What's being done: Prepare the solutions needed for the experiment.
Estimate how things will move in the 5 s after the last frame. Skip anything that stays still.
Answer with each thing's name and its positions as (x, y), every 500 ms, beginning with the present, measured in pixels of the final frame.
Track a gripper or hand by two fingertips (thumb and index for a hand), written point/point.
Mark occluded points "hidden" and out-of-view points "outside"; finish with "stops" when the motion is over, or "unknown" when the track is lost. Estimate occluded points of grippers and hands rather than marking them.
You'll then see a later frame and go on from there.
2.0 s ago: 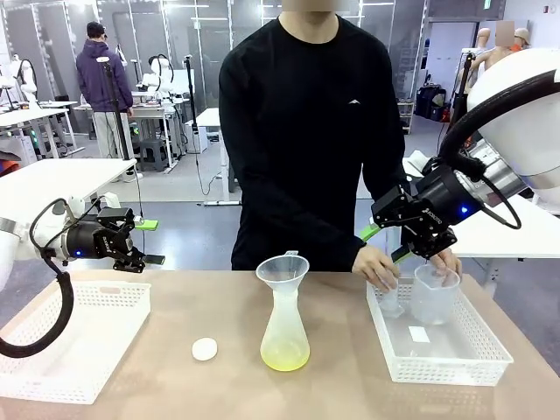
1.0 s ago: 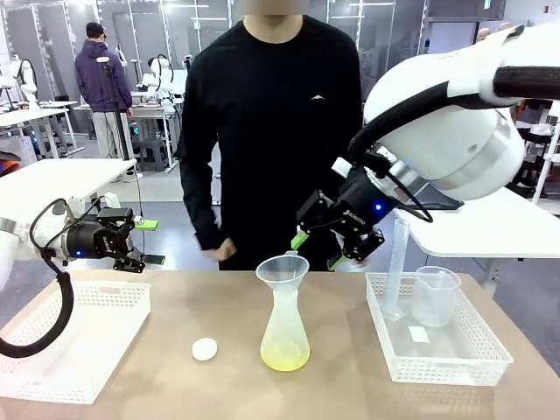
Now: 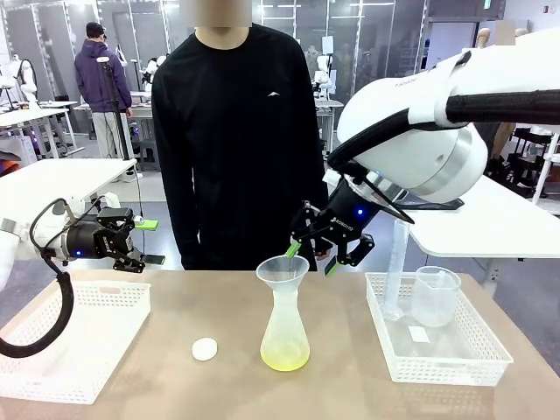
clear plastic funnel: (283, 280) (283, 280) (283, 280) (282, 278) (281, 275) (280, 270) (283, 257) (288, 242) (308, 230) (384, 228) (425, 232)
hand on the right: (316, 255)/(319, 260) (318, 266)/(322, 271) stops
robot's right gripper: (325, 271)/(291, 254) (321, 282)/(289, 266) (313, 279)/(292, 268) (303, 279)/(296, 275) (299, 279)/(299, 279) (298, 275)/(298, 275) (298, 257)/(297, 256) (301, 238)/(301, 238) (324, 231)/(323, 231) (409, 231)/(408, 231) (446, 230)/(445, 230)

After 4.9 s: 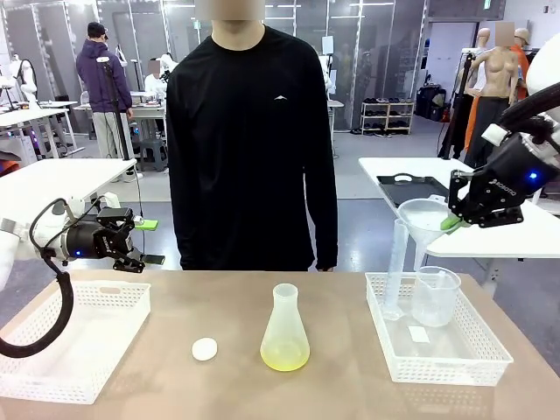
clear plastic funnel: (424, 228) (425, 249) (429, 304) (429, 316) (430, 327) (431, 336) stops
conical flask with yellow liquid: (285, 332) (285, 332) (285, 332) (279, 317) (272, 303) (266, 289) (264, 278) (261, 266) (264, 253) (268, 245) (263, 250)
white screw cap: (205, 349) (205, 349) (205, 349) (205, 349) (205, 349) (205, 349) (205, 349) (205, 349) (205, 348) (216, 317) (257, 205)
hand on the left: outside (208, 265)/(202, 273) (263, 268)/(246, 291) (264, 261)/(254, 281) (266, 255)/(263, 270) (268, 246)/(269, 259) (267, 231)/(264, 249) (266, 216)/(259, 238) (220, 295)/(207, 310) (224, 319)/(212, 326) (254, 200)/(256, 210)
hand on the right: (318, 270)/(324, 274) (318, 269)/(322, 273) (322, 265)/(328, 270) (320, 264)/(326, 270) (319, 263)/(324, 269) (314, 259)/(318, 266) (295, 244)/(297, 255) (277, 229)/(277, 243) (275, 219)/(273, 232) (277, 214)/(275, 225) (269, 219)/(268, 230)
robot's right gripper: (445, 229)/(445, 229) (445, 253)/(445, 253) (449, 304)/(448, 303) (456, 314)/(453, 313) (461, 311)/(441, 299) (463, 312)/(438, 297) (463, 312)/(438, 297) (446, 303)/(423, 286) (399, 269)/(388, 248) (395, 260)/(396, 236) (396, 255)/(399, 231)

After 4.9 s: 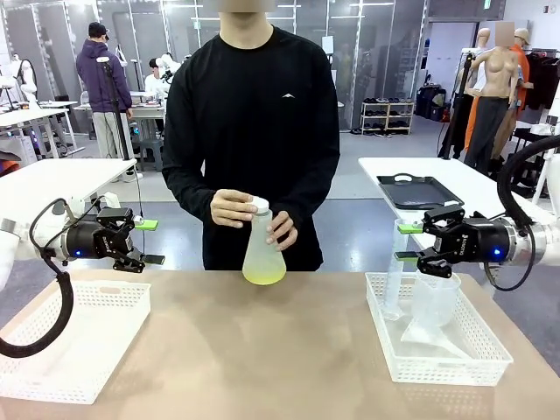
conical flask with yellow liquid: (263, 250) (261, 249) (259, 248) (256, 261) (253, 298) (250, 334) stops
white screw cap: (257, 205) (255, 207) (253, 209) (251, 224) (249, 259) (248, 294) stops
hand on the left: (254, 199)/(256, 209) (253, 201)/(254, 213) (252, 202)/(251, 217) (252, 217)/(248, 234) (255, 252)/(246, 270) (258, 287)/(243, 305) (238, 245)/(231, 251) outside outside outside (393, 313)/(386, 323)
hand on the right: (270, 219)/(269, 230) (266, 218)/(265, 228) (263, 217)/(261, 227) (270, 223)/(269, 231) (292, 239)/(293, 245) (314, 255)/(318, 259) (312, 262)/(314, 269) (320, 250)/(323, 255) (330, 246)/(333, 251) (350, 241)/(348, 247) (369, 243)/(366, 251)
robot's left gripper: (156, 228)/(163, 260) (156, 228)/(163, 260) (156, 228)/(163, 260) (156, 228)/(163, 260) (156, 228)/(163, 260) (156, 228)/(163, 260) (156, 228)/(163, 260) (156, 228)/(163, 260) (156, 228)/(163, 260) (157, 221)/(166, 247) (182, 221)/(199, 223)

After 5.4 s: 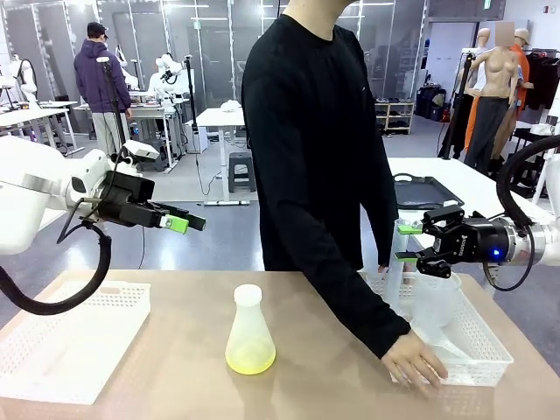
clear plastic funnel: (431, 336) (415, 289) (401, 219) (411, 188) (424, 187) (429, 191) stops
white perforated basket: (435, 331) (416, 286) (398, 215) (407, 185) (420, 184) (424, 188) stops
clear graduated cylinder: (396, 270) (389, 237) (378, 183) (385, 158) (399, 159) (403, 163) stops
clear plastic beaker: (435, 296) (424, 262) (406, 200) (408, 173) (420, 173) (423, 176) stops
hand on the left: (437, 360)/(444, 377) (411, 301)/(410, 312) (402, 222)/(398, 232) (411, 187)/(408, 198) (422, 184)/(419, 195) (425, 188)/(420, 199) (426, 188)/(421, 199) (426, 188)/(422, 199) (428, 188)/(423, 199) (432, 189)/(425, 199) (433, 189)/(426, 199)
hand on the right: (381, 270)/(386, 277) (383, 241)/(388, 250) (386, 190)/(389, 200) (390, 164)/(393, 172) (400, 162)/(403, 168) outside outside outside outside outside outside
robot's left gripper: (186, 229)/(204, 226) (187, 228)/(203, 223) (188, 232)/(208, 215) (187, 228)/(206, 212) (221, 237)/(240, 218) (225, 247)/(246, 229) (224, 251)/(245, 233) (221, 279)/(248, 262) (226, 295)/(256, 279) (227, 301)/(260, 286) (223, 316)/(258, 301)

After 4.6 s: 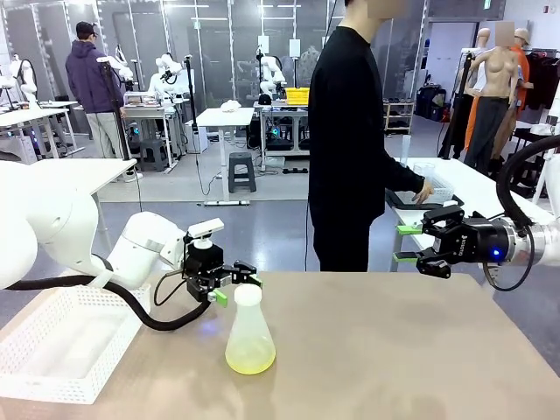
conical flask with yellow liquid: (250, 334) (250, 334) (250, 334) (250, 334) (250, 334) (250, 334) (250, 334) (248, 331) (244, 315) (241, 297) (221, 259)
white screw cap: (248, 294) (248, 294) (248, 294) (248, 294) (248, 294) (248, 294) (248, 294) (246, 291) (244, 274) (242, 255) (220, 218)
robot's left gripper: (227, 304)/(260, 288) (223, 317)/(259, 303) (233, 323)/(270, 308) (233, 324)/(270, 309) (232, 326)/(271, 311) (242, 325)/(275, 311) (249, 324)/(271, 315) (255, 319)/(265, 315) (258, 305)/(267, 302) (252, 280)/(261, 277) (234, 242)/(243, 239)

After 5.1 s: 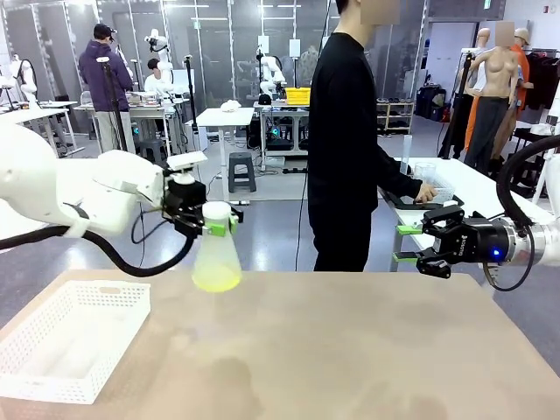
conical flask with yellow liquid: (217, 252) (165, 233) (110, 249) (74, 275) (76, 293) (79, 305) (85, 309) (88, 310) stops
white screw cap: (216, 210) (160, 191) (101, 209) (61, 234) (62, 255) (65, 266) (72, 271) (76, 272) stops
robot's left gripper: (226, 234)/(235, 230) (178, 211)/(186, 207) (122, 226)/(128, 221) (87, 251)/(93, 246) (86, 271)/(92, 264) (90, 282)/(95, 276) (95, 287)/(101, 281) (94, 290)/(103, 281) (84, 295)/(100, 278) (79, 294)/(101, 272) (79, 295)/(101, 272)

